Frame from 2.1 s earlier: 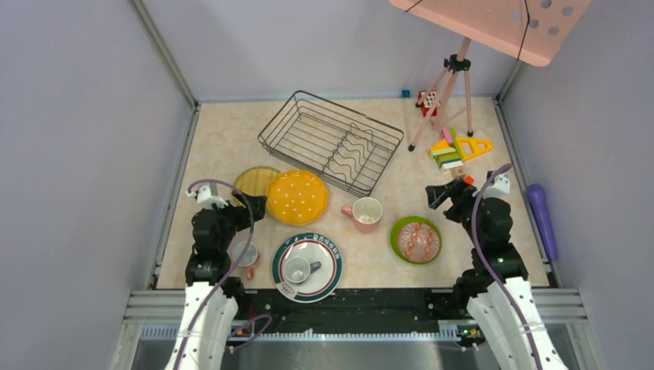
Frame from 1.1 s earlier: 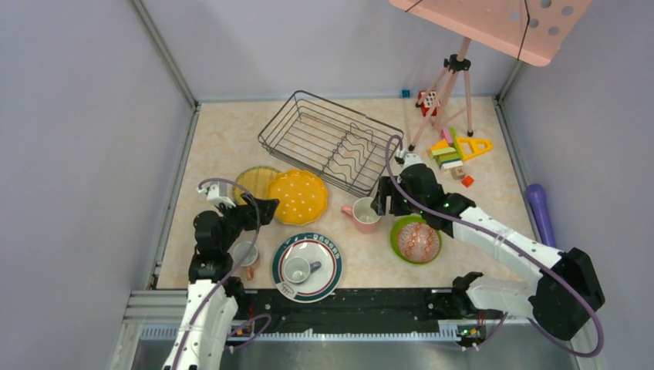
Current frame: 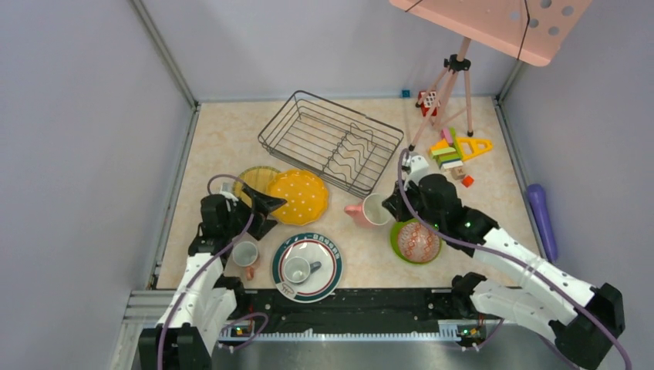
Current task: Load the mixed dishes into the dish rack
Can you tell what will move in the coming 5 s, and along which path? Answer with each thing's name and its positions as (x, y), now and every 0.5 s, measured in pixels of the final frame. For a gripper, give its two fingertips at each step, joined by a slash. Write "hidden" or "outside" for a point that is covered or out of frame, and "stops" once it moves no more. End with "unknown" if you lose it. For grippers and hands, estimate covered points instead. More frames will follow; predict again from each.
pink mug: (370, 212) (351, 190) (335, 181) (321, 173) (315, 172) (301, 159) (290, 134) (302, 116) (306, 113) stops
robot's left gripper: (277, 221)/(285, 200) (284, 202)/(280, 178) (295, 194)/(289, 166) (319, 190)/(316, 171) (323, 187)/(322, 179) (312, 180)/(313, 177) (296, 154)/(299, 153) (298, 130)/(301, 131) (297, 121)/(300, 122) (299, 126)/(302, 126) (301, 126)/(304, 126)
robot's right gripper: (384, 201)/(385, 201) (364, 178)/(365, 177) (338, 162)/(339, 162) (331, 157)/(331, 156) (331, 155)/(331, 154) (331, 163)/(345, 139) (355, 168)/(374, 145) (365, 182)/(385, 163) (367, 190)/(386, 173) stops

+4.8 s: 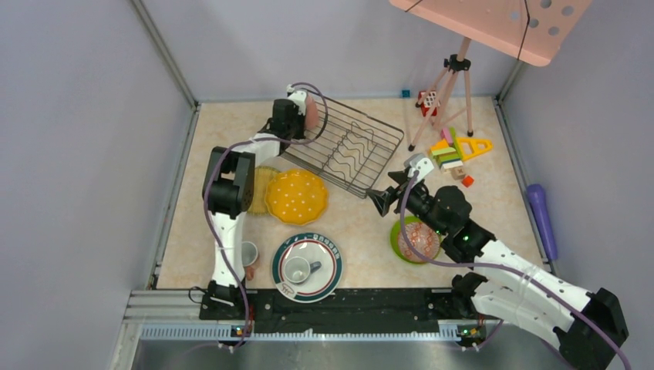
yellow polka-dot plate: (297, 197) (297, 197) (297, 197) (297, 197) (297, 197) (297, 197) (298, 196) (300, 192) (289, 193) (285, 190) (303, 176)
robot's left gripper: (301, 127)/(304, 127) (298, 123)/(307, 124) (291, 115)/(310, 118) (289, 115)/(314, 115) (281, 157)/(307, 150) (252, 200)/(269, 189) (258, 205)/(271, 197) (272, 195)/(272, 195) (255, 201)/(255, 201) (247, 191)/(247, 191) (268, 173)/(268, 173)
robot's right gripper: (367, 189)/(387, 173) (365, 190)/(386, 175) (366, 190)/(388, 176) (370, 180)/(398, 177) (389, 205)/(418, 206) (388, 205)/(417, 207) (383, 204)/(412, 203) (379, 204)/(407, 203) (368, 201)/(394, 199) (357, 196)/(381, 193) (346, 173)/(366, 172)

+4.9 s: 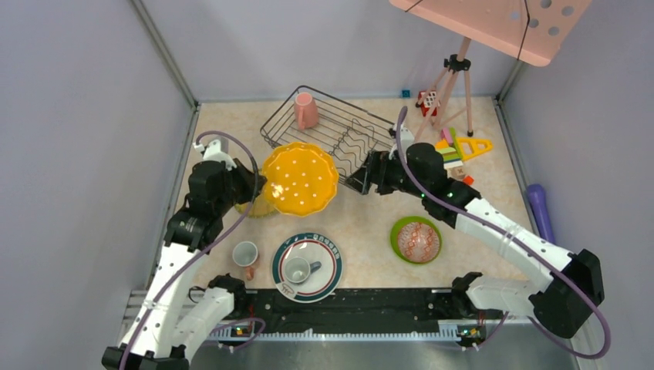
yellow polka-dot plate: (299, 179) (317, 166) (325, 161) (346, 152) (353, 124) (354, 115) (357, 105) (358, 107) (359, 115) (361, 123) (361, 126)
robot's left gripper: (263, 177)/(263, 177) (282, 163)/(282, 163) (286, 157)/(288, 156) (277, 157)/(296, 147) (273, 160)/(292, 146) (276, 165)/(294, 149) (275, 165)/(293, 149) (272, 165)/(290, 149) (271, 166)/(289, 149) (268, 167)/(286, 151) (259, 172)/(278, 154)
robot's right gripper: (346, 179)/(367, 177) (341, 165)/(355, 166) (344, 159)/(347, 160) (366, 148)/(371, 147) (376, 108)/(381, 105) (368, 115)/(372, 111) (371, 98)/(376, 94) (371, 103)/(375, 99) (371, 108)/(375, 104) (375, 118)/(378, 114) (368, 121)/(382, 110)

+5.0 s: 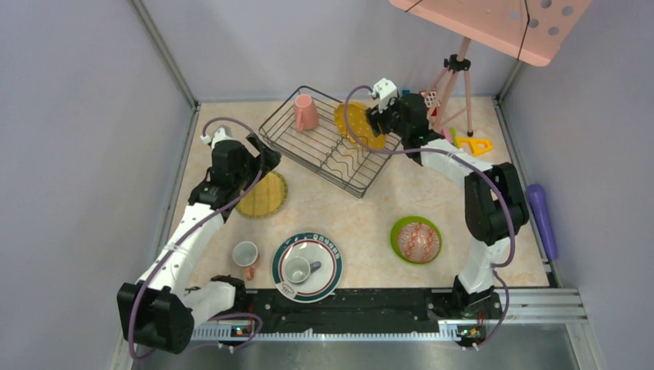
woven bamboo plate: (260, 192) (260, 192) (260, 192) (260, 192) (261, 192) (265, 185) (251, 170) (234, 153) (264, 137) (289, 127) (297, 129)
robot's left gripper: (258, 172)/(278, 154) (245, 187)/(262, 167) (233, 213)/(247, 191) (235, 217)/(247, 195) (246, 218)/(254, 202) (252, 196)/(252, 196) (242, 195)/(242, 195) (221, 171)/(221, 171) (253, 146)/(253, 146) (263, 142)/(263, 142) (267, 147)/(268, 145)
robot's right gripper: (367, 119)/(382, 108) (365, 103)/(385, 90) (353, 97)/(377, 91) (318, 136)/(343, 138) (319, 139)/(343, 144) (316, 138)/(338, 143) (304, 146)/(323, 153) (303, 146)/(322, 152) (316, 135)/(333, 137) (318, 127)/(327, 128) (319, 129)/(319, 129)

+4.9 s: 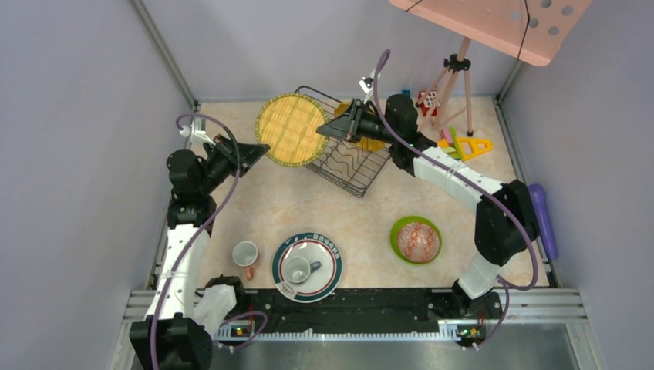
woven bamboo plate: (292, 130) (328, 123) (335, 119) (342, 116) (350, 121) (353, 132) stops
robot's left gripper: (267, 146)/(268, 145) (261, 155)/(270, 147) (262, 155)/(270, 149) (263, 156)/(272, 150) (264, 158)/(272, 151) (265, 161)/(273, 154) (263, 171)/(273, 162) (276, 191)/(290, 183) (286, 203)/(304, 201) (288, 206)/(306, 207) (286, 207)/(304, 208)
robot's right gripper: (318, 130)/(318, 130) (348, 122)/(349, 122) (365, 103)/(366, 102) (362, 109)/(363, 108) (363, 115)/(364, 115) (366, 129)/(368, 127) (358, 137)/(374, 122) (344, 142)/(369, 130) (373, 175)/(398, 167) (395, 203)/(423, 210) (416, 210)/(440, 224)

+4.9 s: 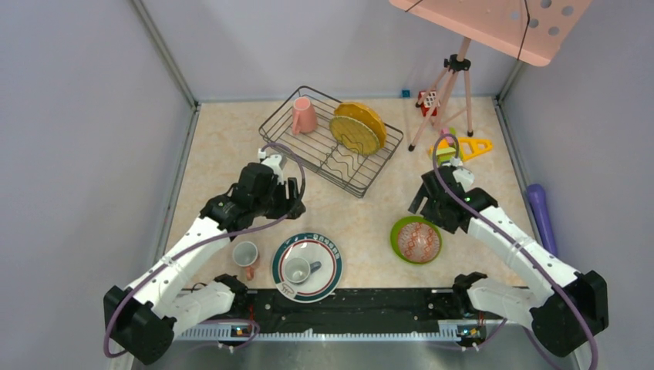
red patterned bowl: (418, 242) (418, 242) (416, 241) (407, 226) (385, 190) (360, 182) (352, 178) (347, 175) (344, 165) (342, 159) hidden
robot's left gripper: (286, 208)/(304, 208) (285, 205)/(303, 206) (284, 204)/(303, 205) (287, 204)/(305, 205) (311, 187)/(327, 190) (328, 171)/(342, 177) (331, 170)/(343, 178) (328, 178)/(339, 185) (330, 174)/(341, 181) (312, 140)/(332, 145) (289, 122)/(310, 133)
robot's right gripper: (415, 209)/(440, 222) (421, 222)/(444, 234) (425, 245)/(442, 255) (428, 238)/(429, 238) (401, 192)/(402, 192) (373, 178)/(373, 178) (358, 173)/(358, 173) (355, 170)/(356, 170) (356, 168)/(358, 168) (358, 159)/(373, 157) (370, 161)/(389, 159)

